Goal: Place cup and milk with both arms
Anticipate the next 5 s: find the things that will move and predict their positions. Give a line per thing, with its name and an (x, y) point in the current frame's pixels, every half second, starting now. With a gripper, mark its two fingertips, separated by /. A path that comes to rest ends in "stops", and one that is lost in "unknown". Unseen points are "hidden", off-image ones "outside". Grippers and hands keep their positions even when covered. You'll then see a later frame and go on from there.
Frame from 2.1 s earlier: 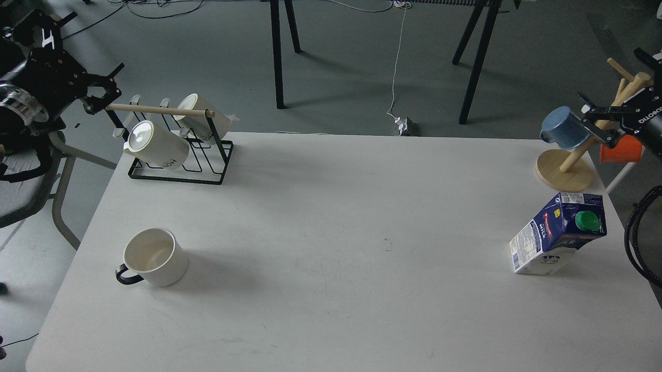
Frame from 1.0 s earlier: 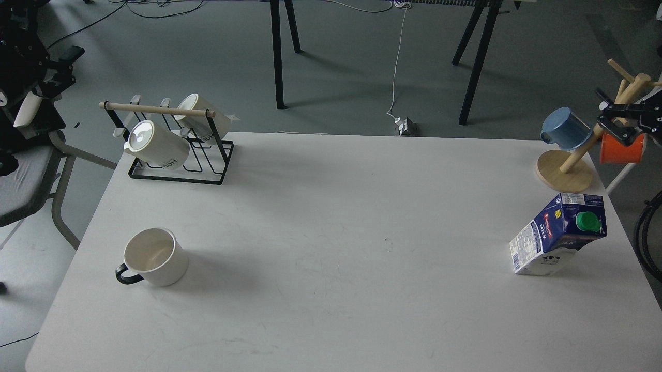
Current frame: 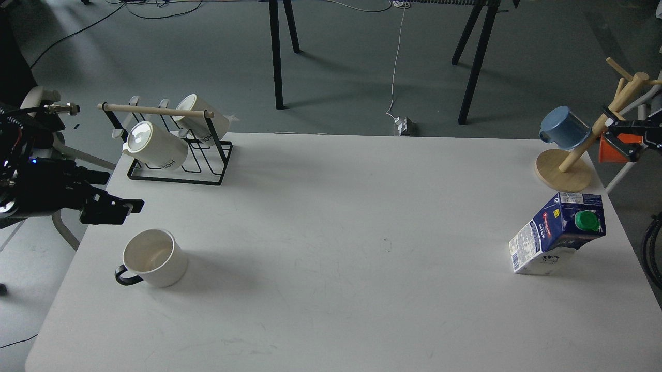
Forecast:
white mug with black handle: (154, 257) (154, 257) (154, 257) (154, 257) (155, 258) (160, 260) (180, 230) (350, 242) (377, 265) (368, 262) (375, 263)
robot's left gripper: (131, 217)/(97, 193) (139, 237)/(107, 213) (152, 251)/(122, 230) (163, 255)/(132, 237) (148, 267)/(127, 256) (136, 265)/(136, 265) (157, 232)/(157, 232) (345, 232)/(345, 232) (362, 255)/(360, 254) (355, 256)/(351, 250) (354, 257)/(345, 247)
robot's right gripper: (644, 75)/(591, 109) (641, 77)/(589, 111) (643, 78)/(591, 112) (643, 81)/(591, 115) (642, 88)/(591, 121) (640, 95)/(589, 128) (642, 97)/(591, 130) (658, 89)/(604, 123) stops

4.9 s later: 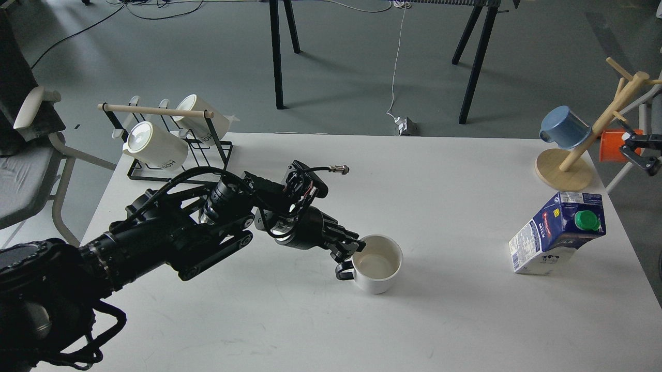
robot's left gripper: (353, 256)/(346, 248) (345, 194)/(319, 189) outside/(124, 41) (83, 32)/(108, 77) (95, 63)/(118, 104) (114, 77)/(134, 117) (118, 85)/(138, 124) (119, 91)/(138, 130) (116, 94)/(135, 133) (116, 102)/(135, 140) (116, 105)/(134, 143)
robot's right gripper: (661, 90)/(608, 124) outside/(621, 100) outside outside outside/(626, 309) (609, 303)/(569, 314) (598, 268)/(559, 281) (594, 258)/(556, 273) (578, 248)/(540, 264) (569, 245)/(532, 261) (558, 241)/(521, 257)

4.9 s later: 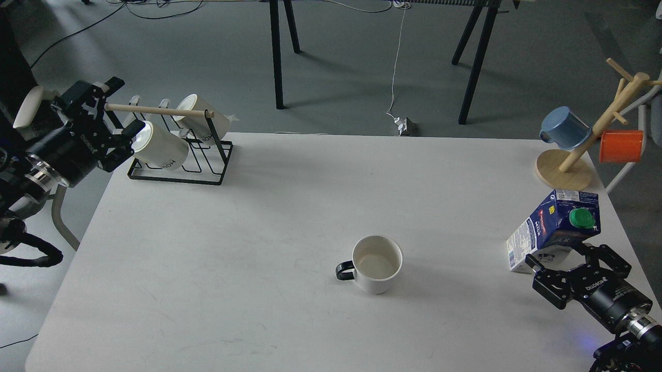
blue and white milk carton: (551, 231) (551, 231) (545, 231) (542, 230) (542, 229) (544, 229) (544, 229) (544, 229) (544, 229) (543, 229) (535, 225)
robot's left gripper: (116, 105)/(135, 143) (115, 110)/(133, 148) (114, 112)/(132, 149) (116, 120)/(133, 157) (116, 124)/(132, 161) (116, 126)/(132, 162) (112, 128)/(129, 164) (112, 133)/(128, 169) (114, 135)/(129, 171) stops
robot's right gripper: (557, 241)/(520, 257) (568, 240)/(530, 254) (551, 246)/(514, 262) (542, 252)/(506, 265) (577, 244)/(538, 252) (590, 239)/(549, 247) (559, 253)/(522, 264) (554, 247)/(517, 259) (553, 235)/(516, 247) (548, 226)/(515, 237) (534, 229)/(521, 233)

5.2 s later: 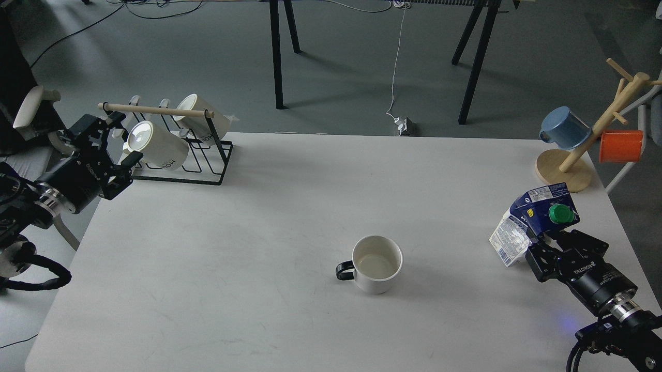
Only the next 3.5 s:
blue and white milk carton: (532, 224) (503, 212) (451, 239) (431, 244) stops
robot's left gripper: (117, 137)/(132, 173) (117, 138)/(133, 173) (116, 138)/(131, 173) (114, 142)/(129, 178) (116, 144)/(131, 180) (116, 144)/(131, 179) (112, 139)/(128, 174) (82, 107)/(105, 145)
robot's right gripper: (532, 227)/(519, 232) (496, 218)/(483, 226) (445, 239)/(434, 248) (425, 243)/(412, 255) (443, 241)/(414, 267) (458, 252)/(428, 279) (595, 225)/(552, 246) (629, 115)/(580, 137)

